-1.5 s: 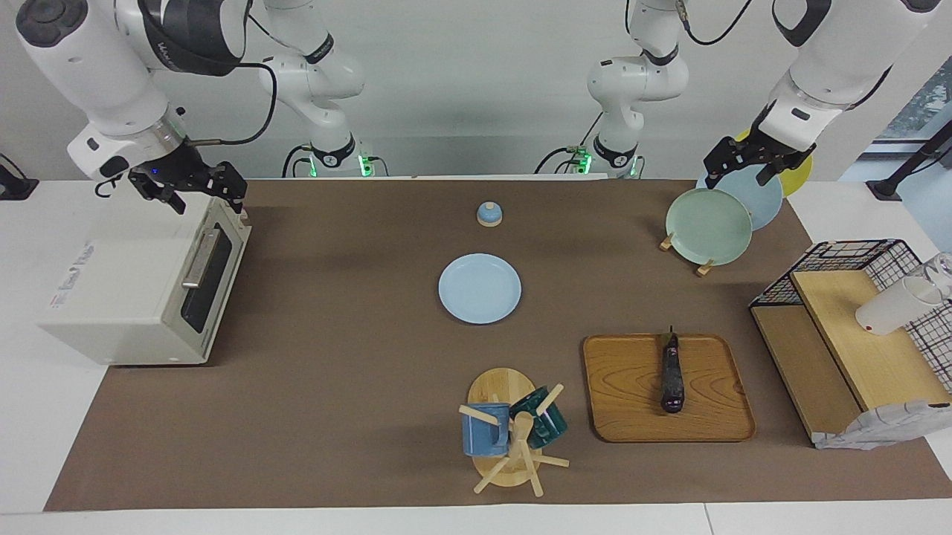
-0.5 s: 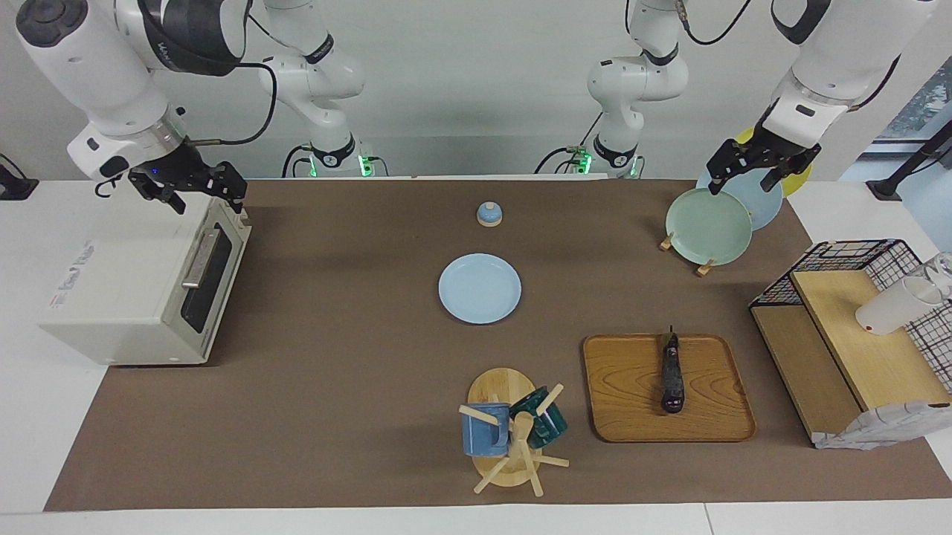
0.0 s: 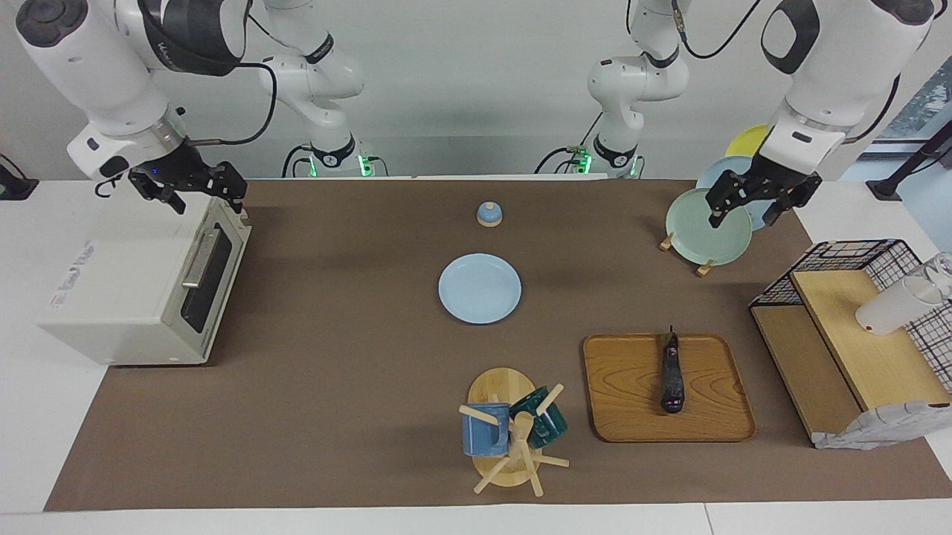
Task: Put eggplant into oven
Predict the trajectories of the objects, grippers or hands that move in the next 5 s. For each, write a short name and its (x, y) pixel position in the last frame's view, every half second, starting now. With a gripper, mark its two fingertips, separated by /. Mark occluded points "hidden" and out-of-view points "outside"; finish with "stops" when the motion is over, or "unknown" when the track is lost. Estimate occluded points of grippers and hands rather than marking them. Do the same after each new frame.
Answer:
oven door with glass window: (210, 279) (210, 279) (210, 279) (210, 279) (210, 279) (210, 279) (210, 279) (210, 279) (210, 279) (218, 279) (240, 290)
robot's left gripper: (718, 223)/(767, 221) (691, 309)/(737, 307) (664, 362)/(708, 364) (663, 375)/(707, 381) (663, 375)/(708, 381) (662, 376)/(707, 382) (659, 376)/(703, 383) (659, 376)/(702, 385) (648, 377)/(688, 387) (651, 380)/(691, 390) (654, 381)/(693, 391)
robot's right gripper: (184, 210)/(237, 210) (184, 210)/(237, 210) (184, 210)/(237, 210) (184, 210)/(237, 210) (184, 213)/(237, 212) (215, 236)/(226, 237) (213, 251)/(214, 251) (205, 248)/(205, 248) (198, 246)/(199, 247) (224, 255)/(224, 255) (280, 285)/(280, 285)

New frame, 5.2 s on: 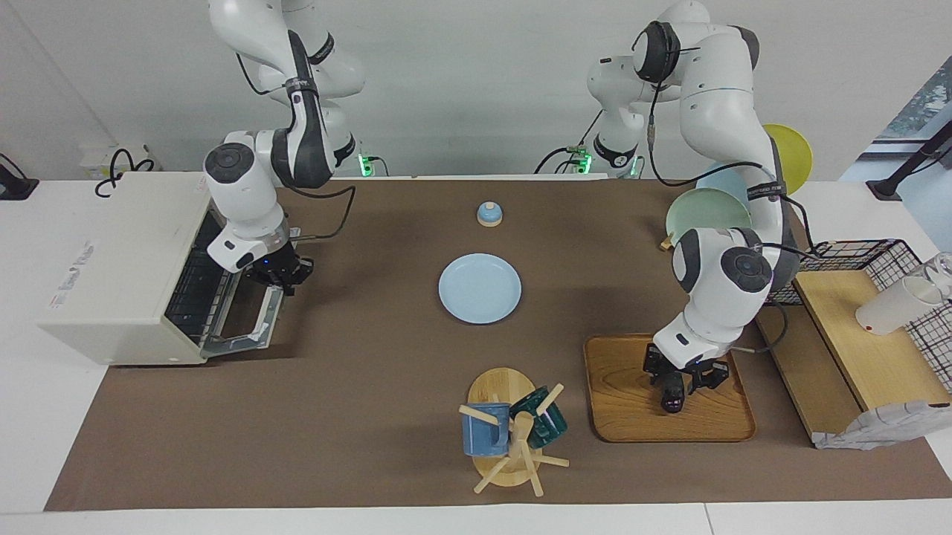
dark purple eggplant: (672, 374) (664, 347) (655, 319) (628, 284) (524, 247) (482, 251) (482, 272) (483, 288) stops
robot's left gripper: (656, 383)/(690, 391) (665, 387)/(684, 391) (669, 367)/(689, 371) (625, 294)/(645, 297) (501, 252)/(519, 253) (474, 271)/(490, 272) (474, 286)/(490, 286) (479, 292)/(507, 292) (522, 288)/(565, 284) (598, 283)/(644, 279) (680, 254)/(729, 255)
robot's right gripper: (291, 294)/(291, 294) (301, 311)/(302, 311) (305, 307)/(311, 307) (293, 307)/(322, 306) (286, 299)/(327, 298) (290, 300)/(331, 299) (289, 301)/(330, 300) (291, 301)/(333, 300) (341, 285)/(383, 283) (431, 263)/(471, 261) (521, 268)/(558, 266)

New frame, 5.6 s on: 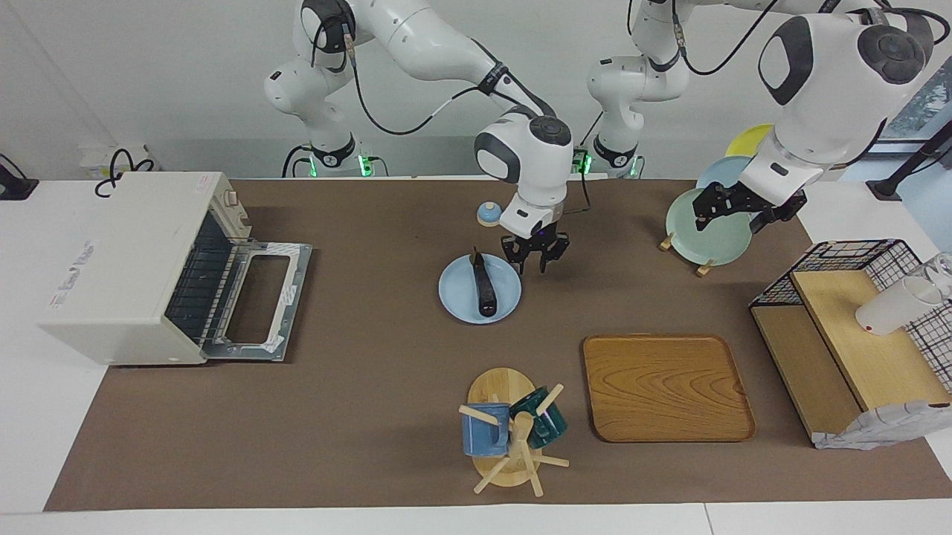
dark purple eggplant: (483, 285) (483, 285) (483, 285) (483, 285) (483, 285) (483, 284) (467, 284) (393, 285) (294, 282) (237, 281) (207, 282)
light blue plate: (479, 288) (479, 288) (479, 288) (479, 288) (479, 288) (479, 287) (466, 286) (396, 284) (300, 278) (243, 275) (212, 275)
robot's left gripper: (703, 226)/(753, 228) (703, 206)/(753, 207) (703, 199)/(753, 200) (709, 186)/(759, 186) stops
robot's right gripper: (521, 273)/(541, 272) (515, 273)/(538, 270) (513, 281)/(533, 275) (508, 278)/(527, 274) (509, 277)/(522, 274) (509, 277)/(519, 274) (509, 271)/(510, 271) (438, 270)/(439, 270) (337, 277)/(338, 277) (276, 270)/(277, 270) (259, 272)/(260, 272)

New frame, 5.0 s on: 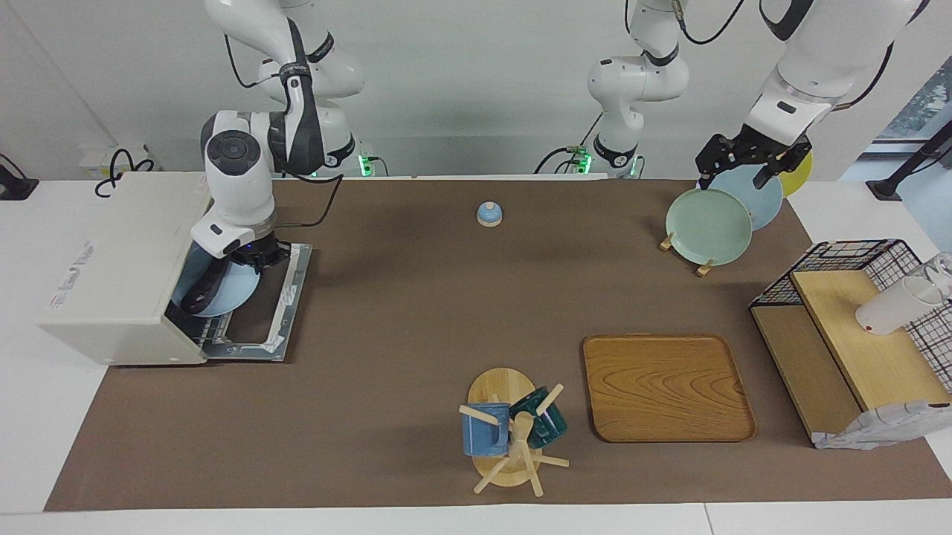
light blue plate: (213, 275) (203, 275) (209, 276) (210, 276) (210, 276) (204, 276) (197, 274) (187, 273) (173, 273) stops
oven door with glass window: (259, 302) (259, 302) (259, 302) (259, 302) (259, 302) (253, 298) (245, 293) (233, 287) (211, 279) stops
robot's right gripper: (259, 272)/(260, 272) (245, 273)/(251, 273) (242, 272)/(263, 271) (301, 281)/(302, 281) (318, 304)/(319, 304) (311, 305)/(311, 305) (299, 302)/(299, 302) (258, 273)/(258, 273) (207, 250)/(208, 250) (210, 213)/(217, 213) (196, 212)/(244, 209)

